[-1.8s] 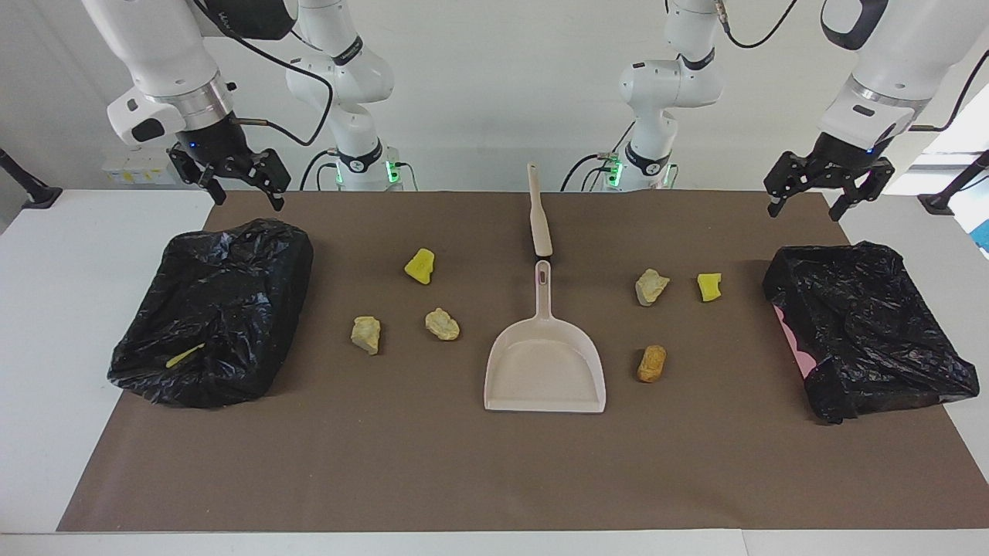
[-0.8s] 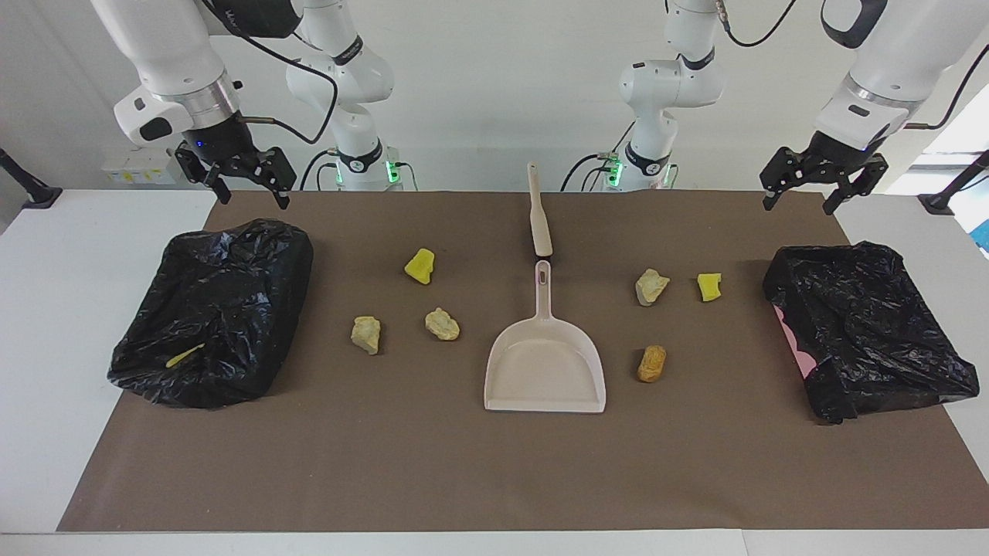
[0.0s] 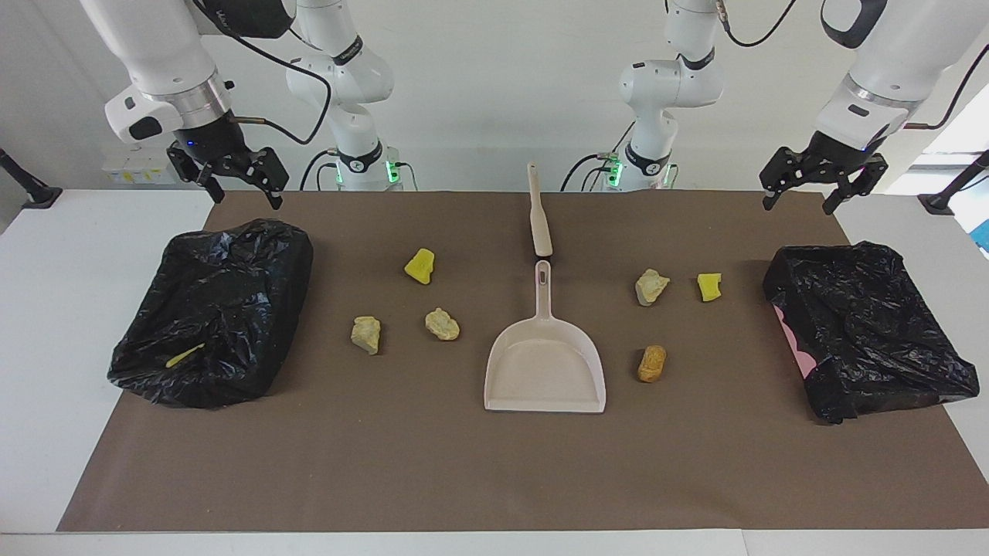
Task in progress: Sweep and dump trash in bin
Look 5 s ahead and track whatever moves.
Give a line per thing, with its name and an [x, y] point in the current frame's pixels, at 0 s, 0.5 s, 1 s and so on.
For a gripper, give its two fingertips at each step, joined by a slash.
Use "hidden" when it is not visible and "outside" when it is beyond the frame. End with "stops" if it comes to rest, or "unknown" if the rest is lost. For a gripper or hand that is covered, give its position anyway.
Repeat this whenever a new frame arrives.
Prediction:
beige dustpan: [544, 358] [544, 358] [544, 358] [544, 358] [544, 358] [544, 358] [544, 358] [544, 358] [545, 357] [535, 357] [523, 357]
beige hand brush: [538, 216] [538, 216] [538, 216] [538, 216] [538, 216] [538, 216] hidden hidden hidden hidden [575, 224]
robot's left gripper: [771, 206]/[827, 209] [770, 206]/[826, 209] [770, 206]/[826, 209] [763, 205]/[819, 209] [645, 200]/[695, 206] [573, 180]/[617, 184] [552, 164]/[592, 170] [527, 170]/[564, 173] [516, 190]/[551, 191] [531, 195]/[542, 194] [544, 191]/[554, 189]
robot's right gripper: [222, 200]/[276, 205] [222, 199]/[276, 205] [250, 221]/[304, 224] [302, 263]/[356, 261] [390, 309]/[439, 309] [455, 301]/[501, 305] [512, 296]/[554, 302] [520, 296]/[555, 301] [526, 298]/[547, 301] [530, 297]/[545, 299] [521, 294]/[536, 294]

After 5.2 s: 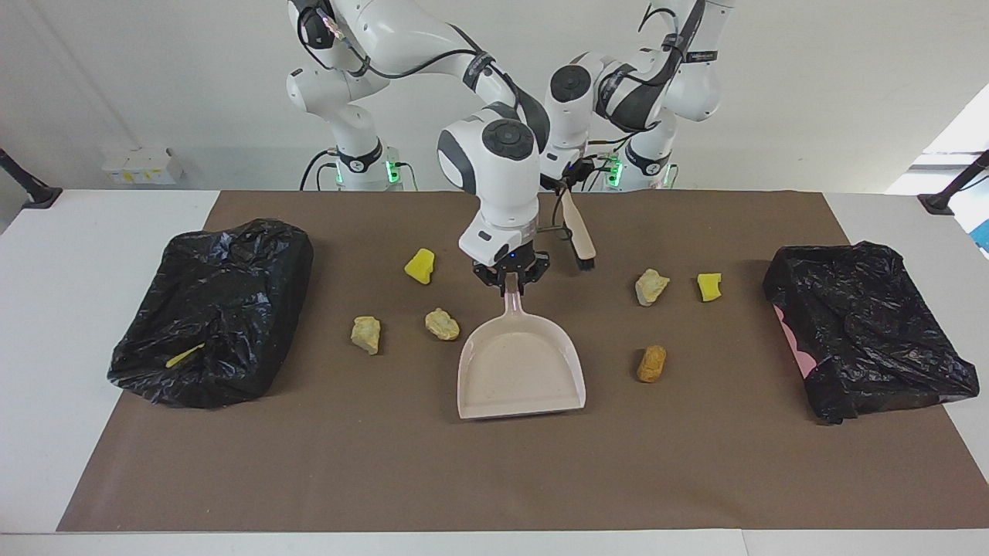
beige dustpan: [519, 357] [526, 335] [527, 311] [527, 298] [533, 297] [534, 299] [533, 301] [532, 304] stops
beige hand brush: [575, 224] [665, 243] [721, 245] [724, 240] [676, 246] [640, 252] [610, 256] [581, 259] [669, 278] [718, 279] [689, 281]
yellow sponge piece: [709, 286] [709, 286] [709, 286] [709, 286] [698, 297] [692, 303] [690, 305] [688, 307] [688, 307] [688, 307] [677, 312]
pale bread chunk: [651, 286] [651, 286] [651, 286] [651, 286] [651, 286] [623, 290] [586, 296] [549, 301] [551, 307] stops
robot's left gripper: [556, 193]/[566, 191] [634, 218]/[643, 213] [694, 224]/[702, 218] [691, 216]/[699, 210] [644, 223]/[652, 218] [604, 240]/[613, 236] [563, 233]/[572, 231] [563, 224]/[573, 224] [642, 243]/[653, 242] [705, 244]/[715, 243] [672, 249]/[682, 247]
robot's right gripper: [506, 294]/[521, 293] [480, 283]/[494, 276] [472, 281]/[477, 269] [473, 293]/[472, 281] [479, 293]/[478, 282] stops

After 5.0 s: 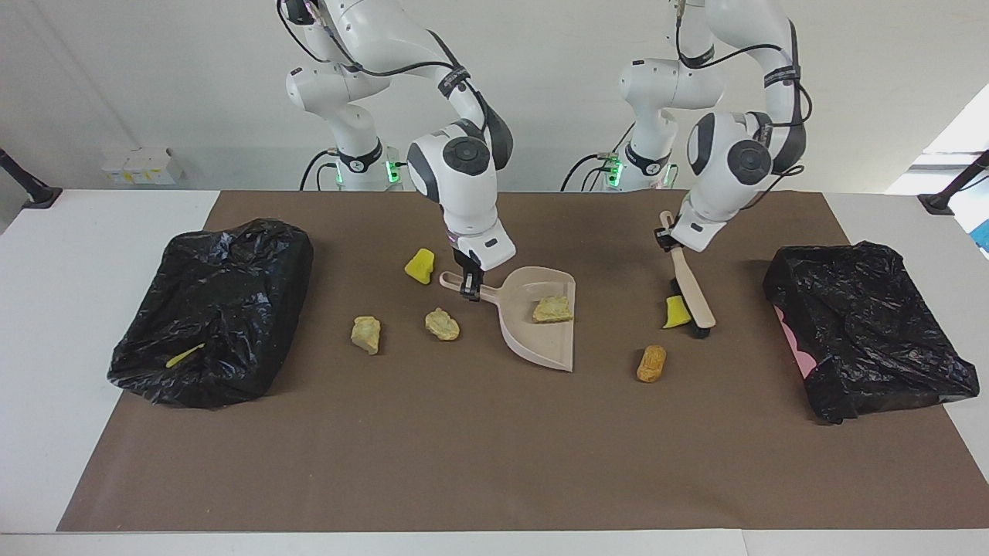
beige dustpan: [533, 312] [535, 315] [538, 319] [539, 321] [541, 324] [542, 327] [540, 325] [537, 324] [535, 323] [518, 310] [463, 282]
beige hand brush: [688, 281] [608, 278] [569, 270] [602, 284] [671, 314] [691, 336] [633, 326] [587, 304] [587, 297] [595, 295] [559, 268]
yellow sponge piece: [677, 312] [593, 309] [549, 310] [569, 327] [592, 339] [590, 337] [579, 329] [549, 301] [535, 291] [518, 278] [464, 250]
pale bread chunk: [552, 309] [555, 313] [524, 316] [526, 320] [527, 323] [528, 325] [525, 322] [522, 318] [520, 316] [503, 304] [446, 280]
orange-brown nugget: [652, 363] [652, 363] [652, 363] [652, 363] [652, 363] [641, 360] [601, 349] [562, 323] [553, 316] [537, 301] [485, 272]
robot's left gripper: [668, 250]/[678, 248] [592, 246]/[602, 246] [553, 232]/[563, 234] [596, 251]/[608, 252] [669, 277]/[681, 278] [699, 301]/[711, 303] [642, 293]/[653, 297] [588, 264]/[598, 268] [593, 263]/[604, 266] [587, 263]/[598, 262] [547, 236]/[557, 235]
robot's right gripper: [475, 300]/[478, 288] [475, 302]/[479, 290] [477, 304]/[481, 292] [478, 304]/[482, 292] [481, 308]/[485, 296] [480, 308]/[485, 297] [477, 306]/[482, 294] [477, 305]/[482, 294] [474, 305]/[479, 293] [459, 298]/[463, 285] [394, 279]/[397, 265]

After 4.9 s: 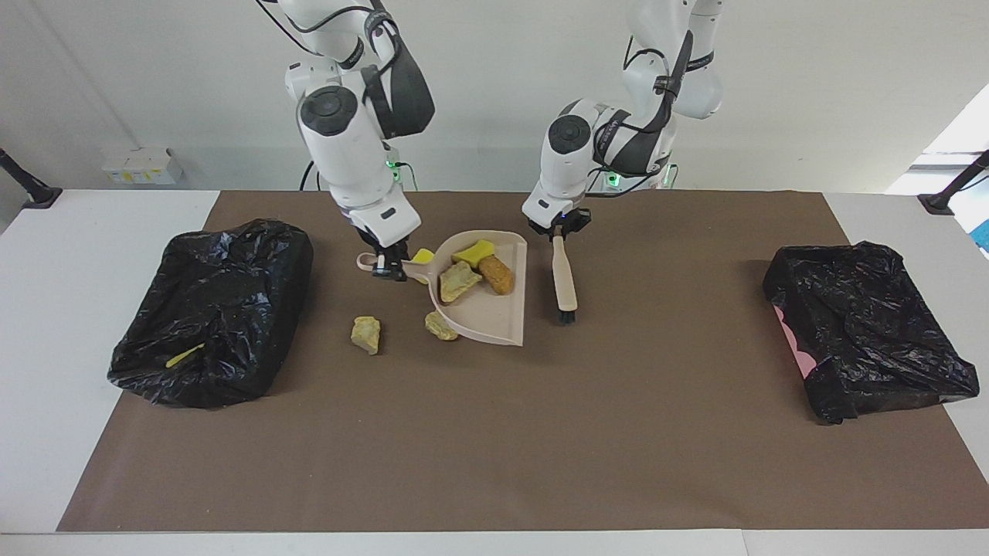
beige dustpan: [474, 284] [365, 268] [235, 263] [142, 273] [126, 267] [125, 248] [188, 260] [313, 291] [400, 326] [465, 351] [510, 362]
beige hand brush: [562, 272] [537, 240] [533, 233] [530, 232] [528, 230] [527, 227] [527, 227] [527, 227] [527, 227] [527, 227] hidden
yellow sponge piece: [474, 252] [370, 238] [250, 235] [176, 247] [188, 253] [215, 267] hidden [215, 267] stops
pale bread chunk: [457, 281] [350, 268] [225, 263] [147, 271] [174, 281] [227, 297] stops
orange-brown nugget: [496, 273] [391, 260] [267, 260] [190, 276] [210, 294] [202, 290] hidden [202, 290] stops
robot's left gripper: [551, 240]/[562, 239] [523, 204]/[533, 204] [519, 201]/[529, 200] [518, 201]/[527, 200] [511, 200]/[535, 200] [526, 224]/[564, 226] [586, 264]/[633, 268] [699, 237]/[754, 240] [761, 208]/[819, 209] [781, 189]/[839, 193] [778, 189]/[836, 193]
robot's right gripper: [405, 280]/[408, 266] [292, 271]/[296, 256] [154, 260]/[159, 246] [45, 252]/[52, 238] [49, 235]/[59, 221] [22, 200]/[34, 186] [103, 227]/[114, 214] [244, 259]/[254, 247] [344, 280]/[356, 270] [435, 293]/[450, 289] [513, 299]/[528, 300]

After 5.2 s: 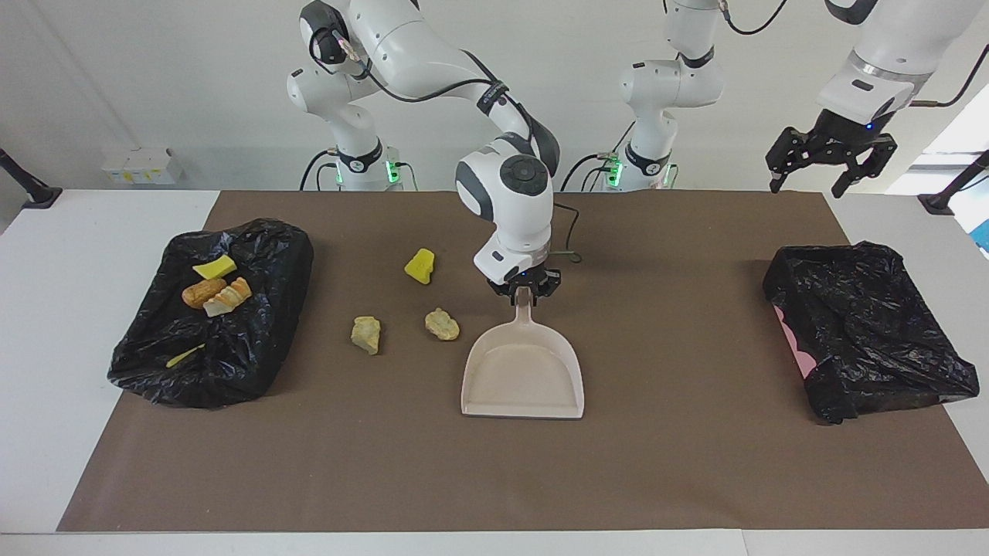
beige hand brush: hidden hidden [527, 227] [527, 227] [527, 227] [524, 229] [506, 233] [451, 243] [386, 271] [338, 293] [355, 301]
robot's left gripper: [778, 189]/[836, 193] [778, 189]/[836, 193] [778, 189]/[836, 193] [778, 189]/[836, 193] [769, 189]/[827, 193] [692, 190]/[749, 202] [600, 233]/[650, 244] [527, 281]/[572, 289] [501, 292]/[543, 299] [506, 294]/[538, 299] [518, 297]/[532, 300]
robot's right gripper: [514, 303]/[533, 303] [507, 280]/[550, 280] [513, 214]/[553, 212] [511, 192]/[542, 190] [512, 192]/[534, 191] [518, 194]/[528, 194] [506, 195]/[516, 196] [461, 199]/[472, 201] [396, 228]/[407, 230] [341, 249]/[353, 251] [349, 260]/[361, 262]

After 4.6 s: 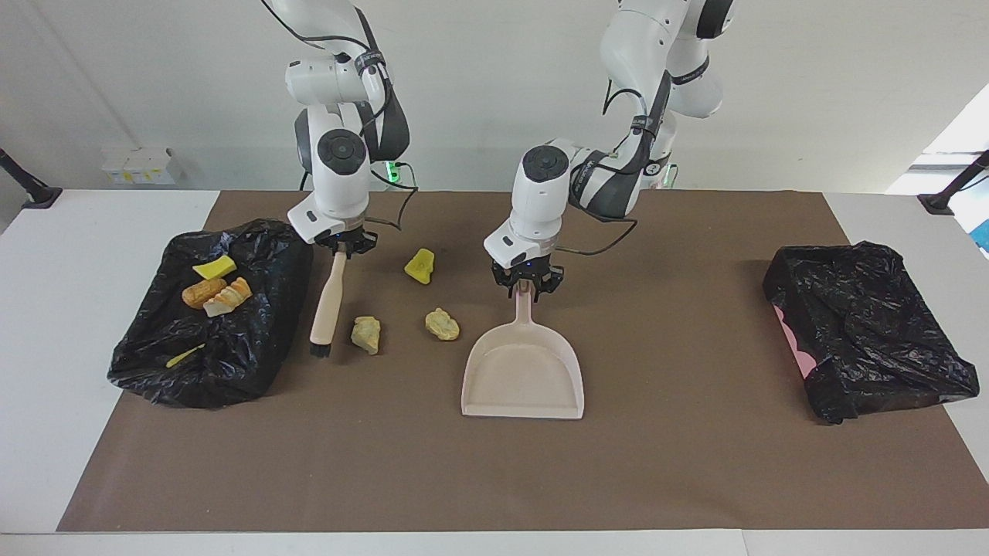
beige dustpan: [522, 365] [519, 367] [535, 340] [557, 320] [575, 314] [578, 306] [570, 296] [560, 288] stops
beige hand brush: [329, 298] [365, 302] [413, 297] [458, 290] [511, 279] [533, 270] [487, 260] [415, 237] [409, 236] [461, 251] [524, 263]
yellow sponge piece: [420, 266] [420, 266] [420, 266] [420, 266] [420, 266] [420, 266] [420, 266] [420, 266] [423, 266] [472, 275] [539, 289]
pale bread chunk: [366, 334] [385, 329] [435, 319] [479, 307] [532, 292] [572, 280] [570, 271] [562, 263] stops
pale bread chunk: [442, 324] [442, 324] [471, 324] [501, 317] [544, 307] [572, 302] [565, 293] [556, 285] [553, 279] [553, 278] [561, 280]
robot's left gripper: [510, 296]/[535, 299] [521, 298]/[536, 300] [577, 272]/[590, 280] [618, 277]/[626, 288] [652, 288]/[656, 300] [642, 284]/[646, 295] [640, 281]/[643, 293] [627, 275]/[629, 286] stops
robot's right gripper: [337, 254]/[349, 256] [362, 259]/[373, 260] [403, 257]/[415, 257] [445, 253]/[455, 251] [489, 241]/[499, 238] [544, 227]/[555, 224] [489, 214]/[500, 215] [431, 190]/[441, 194] [415, 193]/[425, 197] [471, 214]/[480, 216] [529, 231]/[539, 231]

